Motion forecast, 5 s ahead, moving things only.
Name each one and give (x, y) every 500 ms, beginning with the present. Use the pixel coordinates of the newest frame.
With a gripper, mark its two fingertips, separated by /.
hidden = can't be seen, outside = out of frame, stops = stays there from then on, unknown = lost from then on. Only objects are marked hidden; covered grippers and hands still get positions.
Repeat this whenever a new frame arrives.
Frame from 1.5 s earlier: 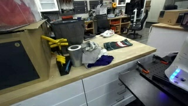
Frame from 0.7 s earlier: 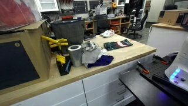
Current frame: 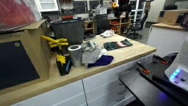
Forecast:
gripper: (126, 19)/(118, 22) (117, 21)/(110, 23) (114, 24)/(107, 26) (113, 30)/(105, 33) (111, 35)/(104, 38) (110, 38)/(104, 41) (109, 41)/(103, 44) (109, 42)/(102, 45) (109, 43)/(103, 46) (110, 43)/(104, 46) (109, 45)/(105, 47)

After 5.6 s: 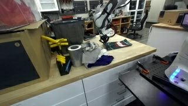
dark green garment: (117, 45) (113, 43) (110, 41) (112, 41) (114, 42) (115, 43) (116, 44) stops
gripper: (106, 45)/(106, 45) (103, 38)/(103, 38) (105, 33)/(105, 33) (111, 33)/(111, 33) (119, 34)/(118, 34) (125, 36)/(121, 36) (124, 33)/(117, 35) (123, 34)/(115, 36) (123, 36)/(116, 38) (120, 40)/(113, 41) (119, 42)/(113, 42)

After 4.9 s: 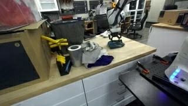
gripper: (119, 41)/(112, 42) (118, 41)/(115, 42) (119, 41)/(119, 41) (125, 41)/(123, 42) (127, 38)/(121, 40) (123, 35)/(115, 36) (123, 36)/(116, 37) (123, 39)/(116, 40) (120, 40)/(116, 41) (117, 40)/(117, 40) (117, 35)/(117, 35)

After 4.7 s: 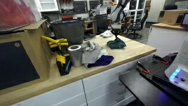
gripper: (116, 37)/(116, 37) (118, 34)/(118, 34) (120, 34)/(118, 33) (117, 34)/(111, 33) (114, 36)/(107, 35) (116, 35)/(109, 35) (116, 35)/(109, 35) (116, 37)/(110, 37) (115, 39)/(109, 38) (114, 41)/(109, 40) (116, 42)/(111, 42)

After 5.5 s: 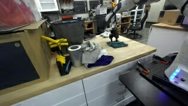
dark green garment: (117, 44) (117, 44) (115, 43) (110, 41) (109, 40) (108, 41) (107, 42) (107, 44) (109, 44) (111, 43) (114, 45)
gripper: (116, 42)/(112, 42) (117, 43)/(113, 43) (115, 43)/(113, 43) (109, 38)/(109, 38) (108, 36)/(108, 36) (109, 37)/(108, 37) (106, 39)/(105, 39) (105, 42)/(104, 42) (106, 42)/(106, 42) (110, 40)/(110, 40) (113, 43)/(112, 43)

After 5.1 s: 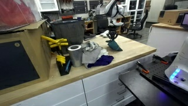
dark green garment: (114, 45) (118, 45) (118, 48) (117, 50) stops
gripper: (113, 43)/(112, 43) (117, 42)/(116, 42) (120, 40)/(115, 40) (121, 37)/(113, 37) (122, 36)/(115, 38) (120, 41)/(117, 42) (115, 46)/(115, 46) (116, 47)/(116, 47) (119, 46)/(119, 46) stops

